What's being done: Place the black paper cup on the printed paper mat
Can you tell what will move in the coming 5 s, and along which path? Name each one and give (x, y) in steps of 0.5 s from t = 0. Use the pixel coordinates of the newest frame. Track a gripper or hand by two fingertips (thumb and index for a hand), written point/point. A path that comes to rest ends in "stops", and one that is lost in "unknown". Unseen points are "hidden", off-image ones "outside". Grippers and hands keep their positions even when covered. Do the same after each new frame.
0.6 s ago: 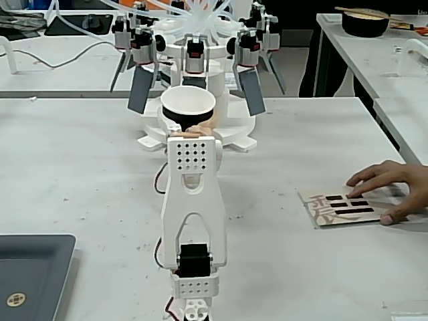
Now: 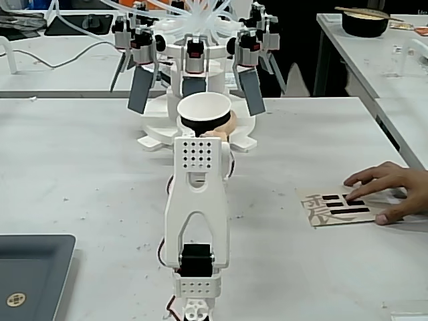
black paper cup: (204, 130) (205, 130) (205, 131) (205, 136) (226, 142) (264, 150) (305, 162) (334, 171) (346, 179) (358, 186) (361, 190)
printed paper mat: (346, 205) (351, 213) (356, 220) (358, 223) stops
human hand: (378, 220)/(347, 199) (384, 229)/(353, 206) (391, 237)/(359, 214) outside outside outside outside outside outside outside outside
gripper: (213, 119)/(207, 119) (213, 120)/(208, 120) (213, 121)/(207, 120) (212, 129)/(206, 129) (230, 136)/(224, 136) (275, 141)/(270, 140) (317, 159)/(311, 157) (349, 162)/(344, 160) (366, 165)/(361, 163) (368, 174)/(363, 172) (367, 180)/(362, 178)

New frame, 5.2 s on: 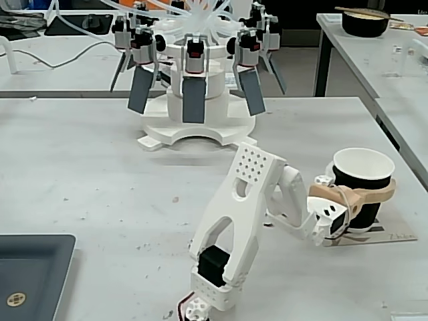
gripper: (368, 180)/(357, 175) (374, 183)/(337, 165) (374, 192)/(327, 167) (361, 177)/(317, 153) (323, 156)/(287, 141) (269, 137)/(248, 133) (213, 138)/(202, 138) (198, 127)/(192, 127) (198, 111)/(193, 110) (193, 102)/(190, 102) (193, 103)/(192, 103)

